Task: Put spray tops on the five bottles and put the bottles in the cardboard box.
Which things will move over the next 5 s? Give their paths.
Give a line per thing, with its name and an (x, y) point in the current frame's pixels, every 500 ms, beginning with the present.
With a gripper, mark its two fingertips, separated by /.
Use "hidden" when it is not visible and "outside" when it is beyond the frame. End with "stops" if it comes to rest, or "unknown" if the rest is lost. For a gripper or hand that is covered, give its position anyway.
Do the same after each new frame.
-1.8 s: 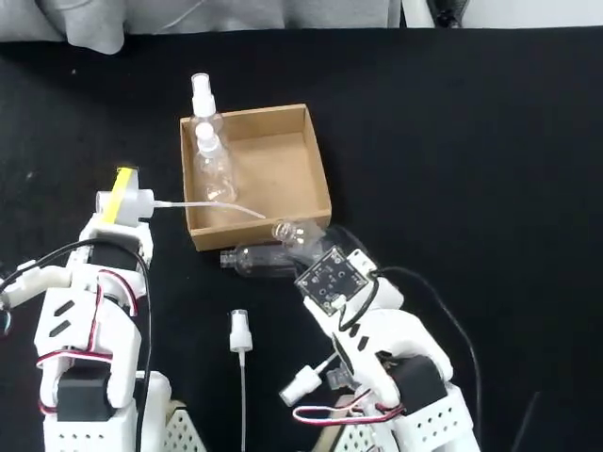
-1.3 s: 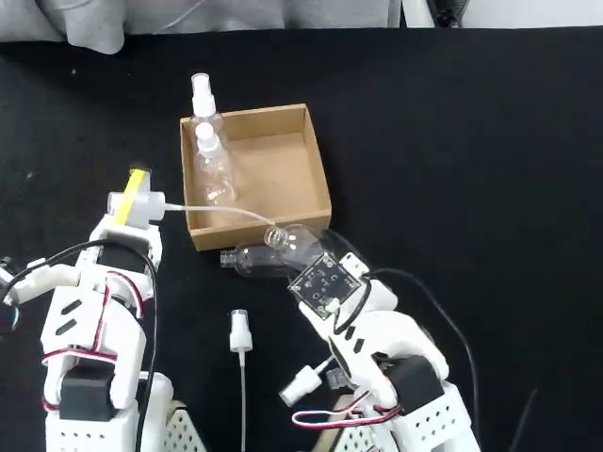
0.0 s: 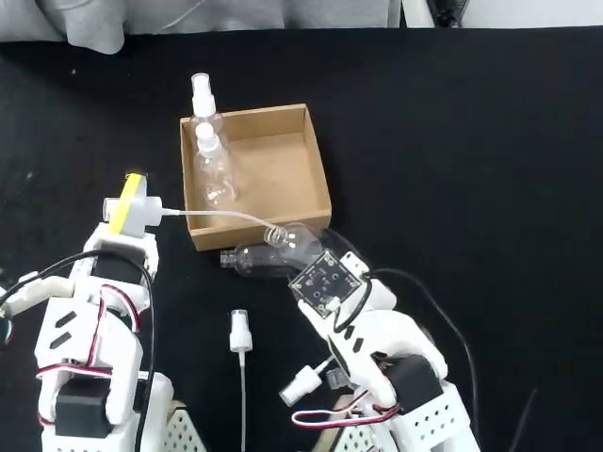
white spray top with tube: (156, 212) (158, 216) (167, 221) (182, 226) (198, 230) (217, 236) (240, 245) (252, 249) (244, 252) (247, 256) (250, 255)
clear plastic bottle: (305, 250) (306, 249) (306, 249) (306, 248) (305, 249) (302, 251) (301, 252) (297, 254) (293, 257) (289, 262) (289, 264)
left gripper: (137, 174)/(130, 204) (139, 178)/(132, 208) (151, 182)/(142, 213) (168, 187)/(158, 216) (187, 192)/(175, 221) (208, 199)/(194, 227) (233, 212)/(218, 237) (249, 214)/(231, 241) (242, 209)/(225, 240) (240, 207)/(224, 240) (255, 203)/(229, 228)
right gripper: (285, 260)/(325, 229) (284, 259)/(325, 228) (284, 258)/(325, 228) (283, 258)/(324, 228) (282, 259)/(321, 230) (280, 264)/(317, 233) (280, 265)/(317, 233) (277, 269)/(313, 235) (274, 273)/(310, 236) (270, 279)/(303, 240) (268, 282)/(299, 242)

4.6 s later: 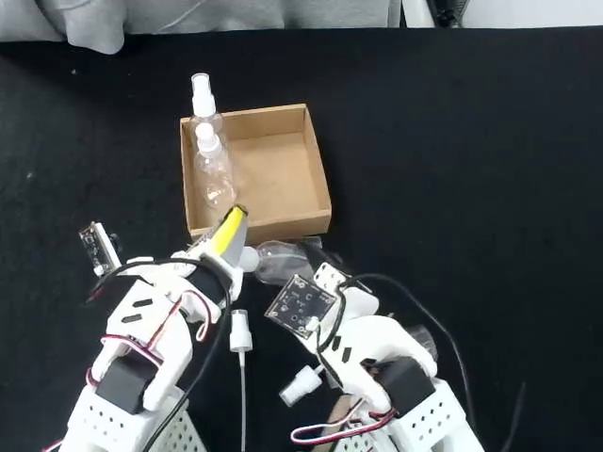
white spray top with tube: (249, 257) (251, 254) (252, 250) (250, 245) (249, 240) (248, 236) (249, 236) (247, 234) (246, 231) (251, 221) (259, 212)
clear plastic bottle: (287, 264) (289, 264) (290, 264) (288, 259) (286, 255) (285, 252) (285, 252) (285, 251) (283, 249) (285, 244) (291, 240)
left gripper: (241, 207)/(225, 240) (260, 201)/(230, 224) (267, 194)/(228, 209) (229, 178)/(199, 197) (191, 162)/(170, 186) (183, 159)/(162, 184) (220, 174)/(187, 196) (238, 181)/(199, 202) (224, 175)/(186, 203) (198, 165)/(162, 204) (211, 181)/(178, 207)
right gripper: (269, 281)/(301, 242) (267, 282)/(299, 241) (264, 282)/(298, 240) (262, 277)/(297, 237) (259, 272)/(297, 234) (257, 269)/(297, 231) (257, 269)/(297, 229) (257, 268)/(296, 229) (256, 265)/(294, 227) (258, 256)/(297, 220) (261, 250)/(302, 216)

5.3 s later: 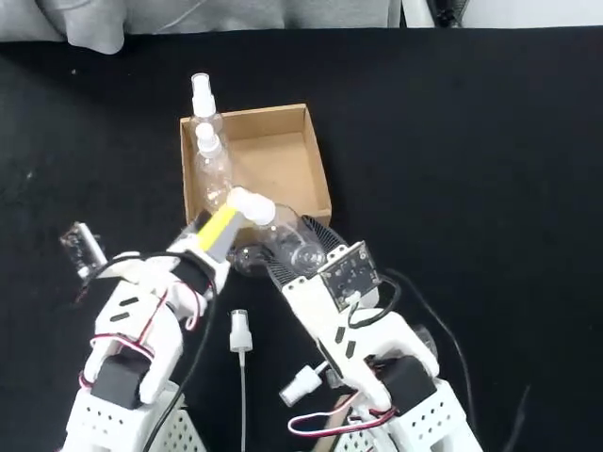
white spray top with tube: (259, 213) (274, 221) (280, 226) (285, 231) (289, 233) (292, 233) (293, 234) (306, 224) (309, 211) (277, 165) (237, 156)
clear plastic bottle: (291, 240) (294, 240) (292, 238) (291, 236) (292, 236) (295, 238) (297, 238) (307, 220) (308, 199) (280, 162) (240, 164)
left gripper: (237, 202)/(205, 212) (263, 202)/(225, 218) (257, 198)/(218, 216) (251, 194)/(210, 214) (222, 193)/(180, 217) (178, 194)/(134, 223) (156, 193)/(113, 226) (148, 203)/(113, 231) (121, 222)/(111, 232) (118, 223)/(110, 232) (112, 224)/(105, 233)
right gripper: (262, 250)/(302, 216) (263, 243)/(306, 214) (264, 245)/(307, 214) (265, 246)/(307, 214) (267, 246)/(309, 215) (269, 244)/(311, 217) (270, 244)/(313, 218) (280, 233)/(327, 202) (279, 209)/(329, 177) (250, 174)/(301, 142) (216, 176)/(262, 146)

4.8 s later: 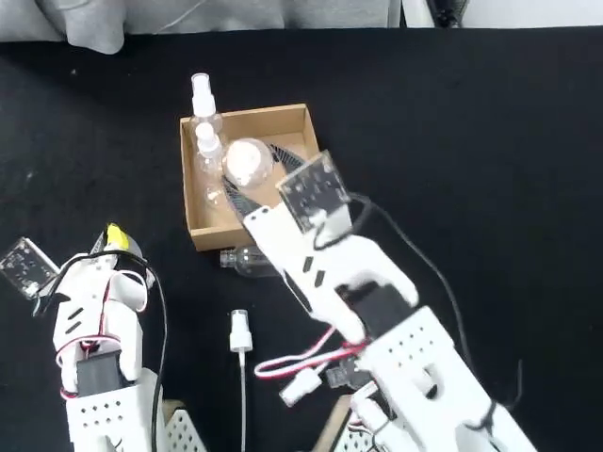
white spray top with tube: (245, 158) (225, 153) (222, 150) (215, 159) (207, 169) (204, 173) (204, 179) (206, 179) (210, 177) (212, 177) (218, 176)
clear plastic bottle: (248, 163) (229, 165) (227, 168) (221, 177) (215, 186) (210, 190) (210, 196) (211, 196) (214, 196) (215, 196) (218, 198)
right gripper: (222, 177)/(269, 144) (205, 175)/(252, 149) (203, 179)/(248, 155) (197, 188)/(241, 164) (192, 198)/(235, 173) (189, 202)/(232, 177) (190, 207)/(232, 182) (192, 207)/(233, 182) (195, 206)/(238, 181) (197, 206)/(245, 179) (199, 208)/(260, 178)

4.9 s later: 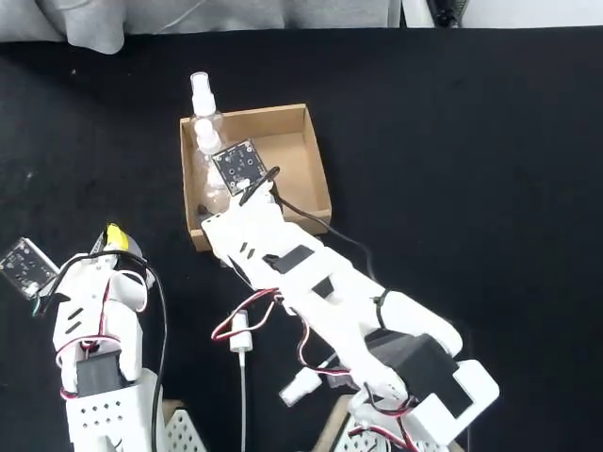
right gripper: (199, 206)/(259, 177) (201, 213)/(264, 181) (202, 218)/(267, 183) (206, 221)/(272, 186) (216, 238)/(281, 195) (230, 260)/(292, 205) (251, 277)/(306, 217) (278, 307)/(319, 234) (311, 339)/(335, 265) (342, 363)/(354, 294) (365, 380)/(364, 316)

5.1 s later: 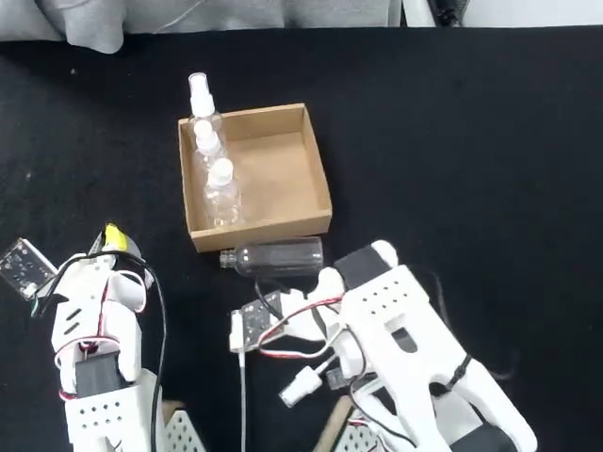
clear plastic bottle: (385, 359) hidden hidden hidden (417, 344) (417, 339) (407, 328) (388, 312) (380, 297) (381, 280) (382, 262)
right gripper: (369, 383)/(366, 320) (382, 380)/(380, 321) (396, 375)/(401, 324) (410, 369)/(419, 326) (414, 364)/(425, 327) (413, 358)/(426, 322) (402, 347)/(419, 313) (380, 330)/(404, 300) (368, 313)/(398, 287) (366, 293)/(399, 269) (364, 272)/(400, 250)

